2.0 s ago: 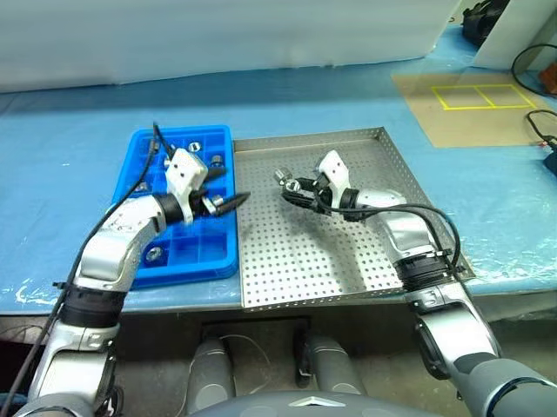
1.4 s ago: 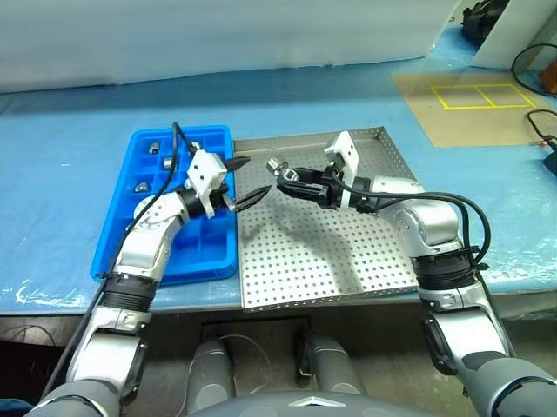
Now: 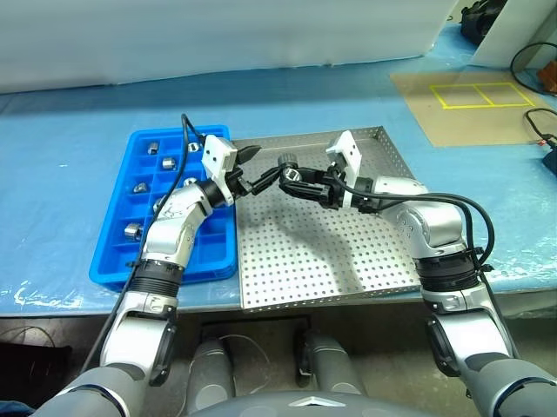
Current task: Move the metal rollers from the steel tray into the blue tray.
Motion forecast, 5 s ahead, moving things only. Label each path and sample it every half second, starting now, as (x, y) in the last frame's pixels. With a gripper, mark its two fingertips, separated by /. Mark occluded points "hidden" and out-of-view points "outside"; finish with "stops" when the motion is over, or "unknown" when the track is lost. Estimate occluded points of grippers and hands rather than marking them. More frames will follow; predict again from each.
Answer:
metal roller: (292, 175) (291, 176) (290, 176) (288, 176) (287, 178) (282, 183) (242, 194) (213, 211) (214, 230) (222, 244) (219, 244)
metal roller: (287, 162) (286, 162) (285, 162) (286, 173) (289, 191) (290, 195) hidden hidden hidden hidden (299, 193)
left gripper: (261, 147)/(283, 168) (264, 150)/(284, 167) (268, 154)/(285, 165) (271, 155)/(284, 164) (273, 155)/(284, 163) (247, 163)/(257, 171) (193, 190)/(205, 201) (148, 219)/(159, 230) (158, 218)/(169, 230) (170, 209)/(180, 220) (199, 191)/(208, 202)
right gripper: (292, 169)/(279, 185) (290, 170)/(278, 186) (289, 170)/(277, 185) (288, 170)/(276, 185) (287, 170)/(275, 186) (282, 175)/(271, 193) (241, 185)/(234, 205) (211, 202)/(206, 223) (209, 218)/(207, 241) (218, 207)/(214, 236) (256, 147)/(244, 171)

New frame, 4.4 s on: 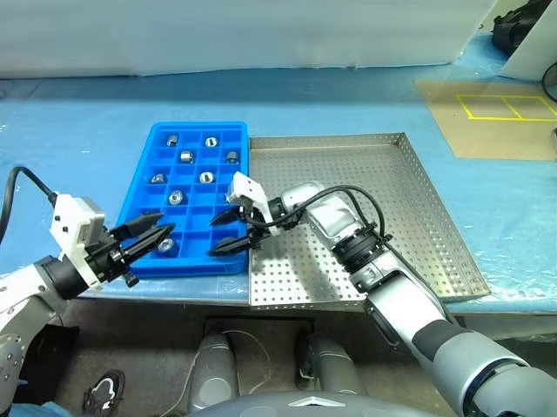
metal roller: (223, 244) (220, 243) (212, 245) (212, 244) (210, 244) (210, 245) (212, 245) (217, 242) stops
metal roller: hidden (300, 194) (292, 192) (292, 193) (290, 194) (265, 187) (198, 183) (198, 201) (200, 210) (199, 223) (200, 222)
left gripper: (164, 214)/(175, 225) (193, 190)/(202, 202) (225, 192)/(233, 202) (225, 194)/(232, 205) (225, 198)/(233, 208) (212, 203)/(219, 214) (158, 195)/(166, 205) (143, 203)/(154, 213) (149, 206)/(160, 215) (158, 206)/(169, 215) (190, 193)/(200, 202)
right gripper: (210, 223)/(208, 254) (251, 142)/(239, 166) (277, 167)/(264, 190) (285, 175)/(268, 195) (288, 182)/(272, 199) (263, 180)/(248, 194) (194, 175)/(180, 195) (197, 193)/(184, 214) (194, 199)/(181, 223) (181, 192)/(167, 225) (200, 142)/(183, 175)

